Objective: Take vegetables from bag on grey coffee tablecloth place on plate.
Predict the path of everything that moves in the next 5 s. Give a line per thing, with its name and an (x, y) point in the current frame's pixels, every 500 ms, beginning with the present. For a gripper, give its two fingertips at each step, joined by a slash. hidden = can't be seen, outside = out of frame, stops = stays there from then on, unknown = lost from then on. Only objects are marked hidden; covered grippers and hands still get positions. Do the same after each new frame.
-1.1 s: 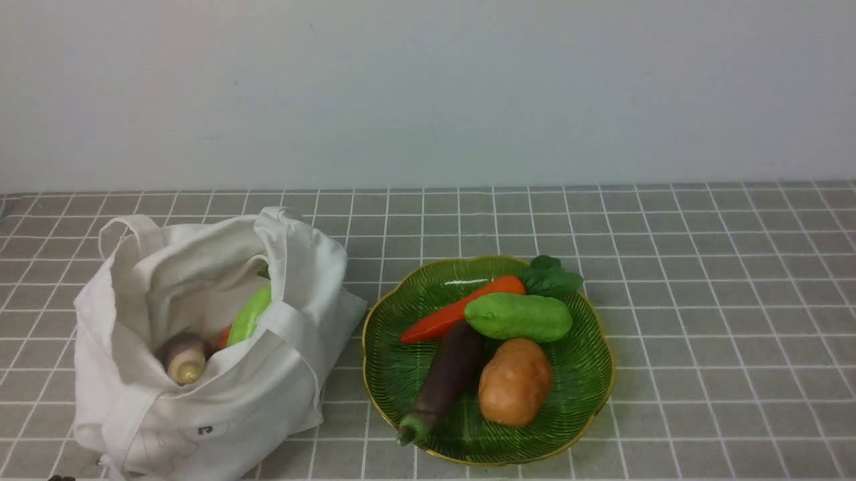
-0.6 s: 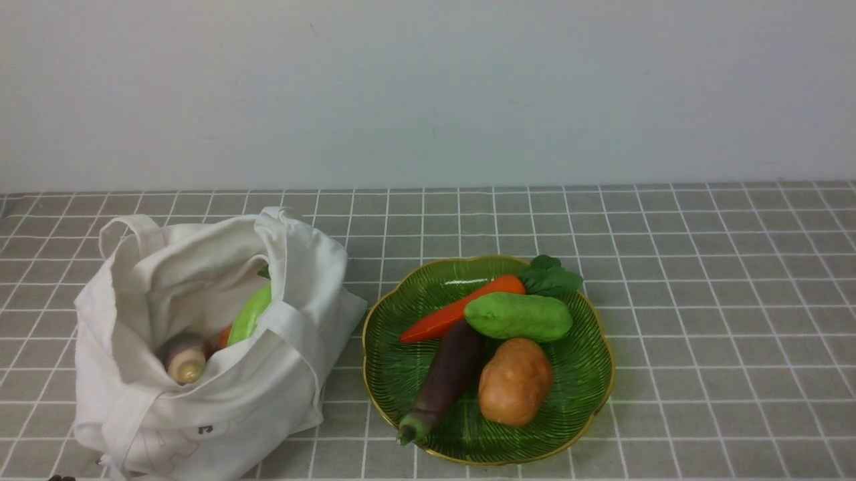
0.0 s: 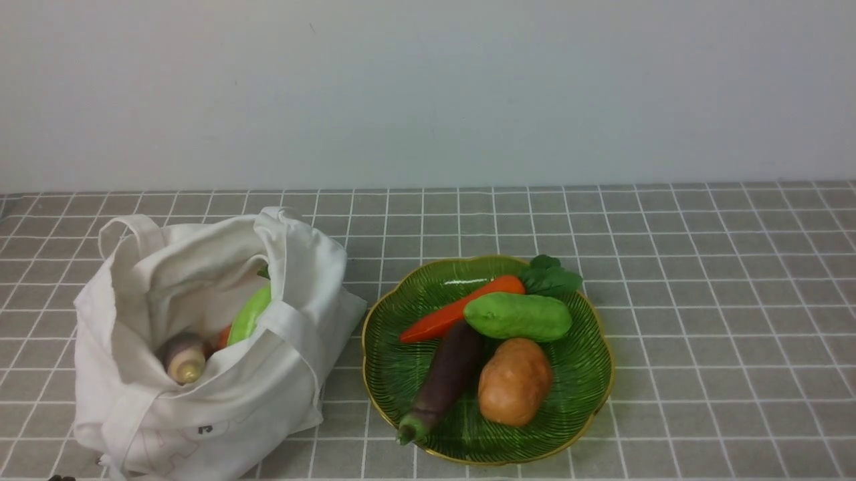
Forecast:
long green gourd: (249, 325) (249, 325) (249, 325) (249, 325) (249, 325) (249, 327) (248, 332) (205, 296) (181, 219) (380, 167) (503, 346)
robot's left gripper: outside (22, 420)/(22, 420) outside (215, 300)/(215, 300) (224, 288)/(234, 293) (226, 297)/(270, 315) (247, 315)/(283, 331) (208, 280)/(238, 295) (172, 177)/(208, 193) (402, 127)/(435, 143) (503, 289)/(538, 304)

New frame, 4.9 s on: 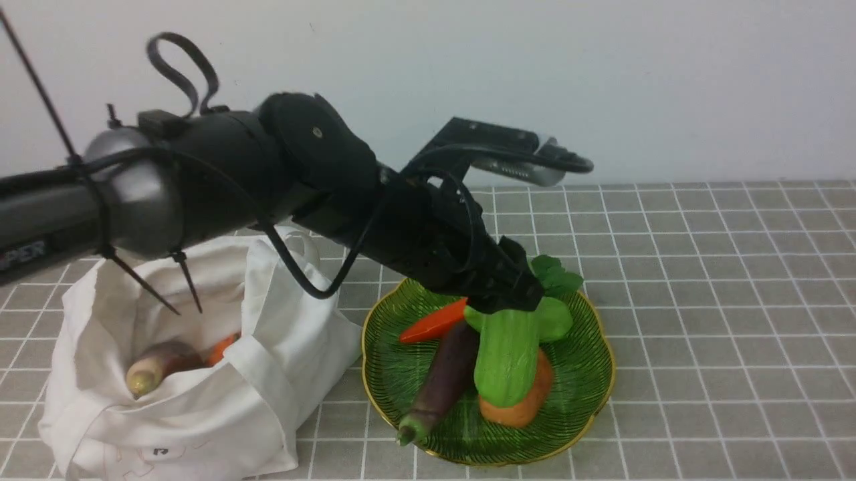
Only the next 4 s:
long green gourd: (508, 339) (472, 390) stops
robot's left gripper: (506, 282)/(538, 297) (472, 276)/(531, 299) (272, 69)/(273, 69) (101, 304)/(101, 305) (68, 377)/(69, 378) outside outside outside outside

